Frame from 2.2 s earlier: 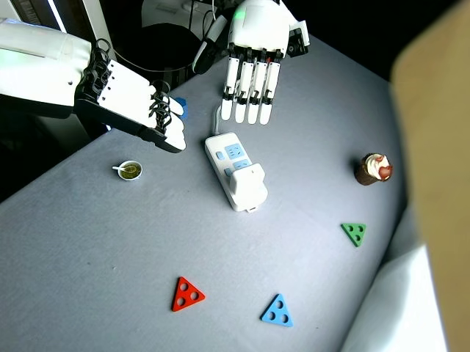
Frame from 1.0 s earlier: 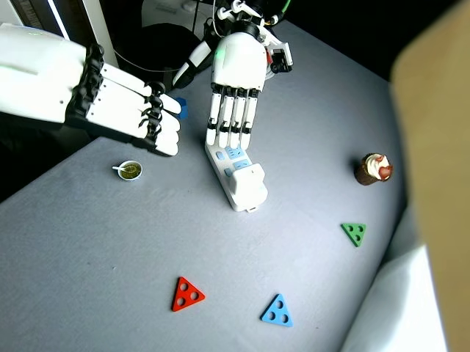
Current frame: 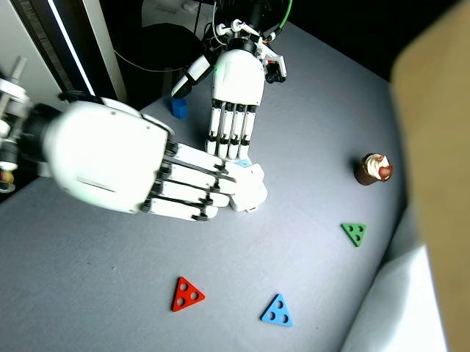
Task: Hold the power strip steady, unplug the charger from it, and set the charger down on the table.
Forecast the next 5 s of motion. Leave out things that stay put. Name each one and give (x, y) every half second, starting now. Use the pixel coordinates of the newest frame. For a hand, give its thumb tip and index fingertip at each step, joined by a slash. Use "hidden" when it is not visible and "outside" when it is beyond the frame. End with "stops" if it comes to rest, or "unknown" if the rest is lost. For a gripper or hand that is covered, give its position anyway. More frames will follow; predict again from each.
left robot hand: (170, 138)/(249, 175) (199, 140)/(268, 174) (228, 142)/(287, 172) (233, 147)/(288, 178) (237, 152)/(289, 184) (237, 156)/(284, 188) (236, 161)/(282, 193) (236, 166)/(281, 198) (237, 170)/(277, 200) (237, 172)/(270, 196) (238, 173)/(262, 192)

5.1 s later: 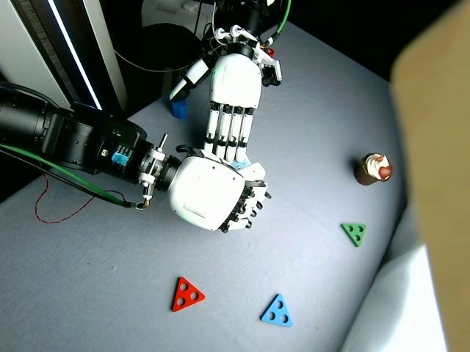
white charger: (248, 180) (253, 176) (254, 177) (254, 178) (263, 174) hidden (205, 192) (202, 196) stops
left robot hand: (238, 174)/(259, 191) (243, 170)/(264, 187) (244, 171)/(265, 188) (244, 172)/(265, 188) (251, 168)/(275, 184) (236, 168)/(262, 176) (208, 178)/(233, 177) (187, 184)/(220, 177) (186, 171)/(229, 165) (175, 138)/(223, 126) (157, 108)/(210, 93)
right robot hand: (173, 100)/(208, 153) (172, 100)/(209, 153) (171, 102)/(207, 151) (170, 103)/(206, 152) (170, 103)/(206, 152) (170, 103)/(206, 152) (170, 103)/(206, 152) (169, 103)/(206, 152) (169, 102)/(206, 152) (175, 95)/(209, 155) (179, 87)/(215, 156)

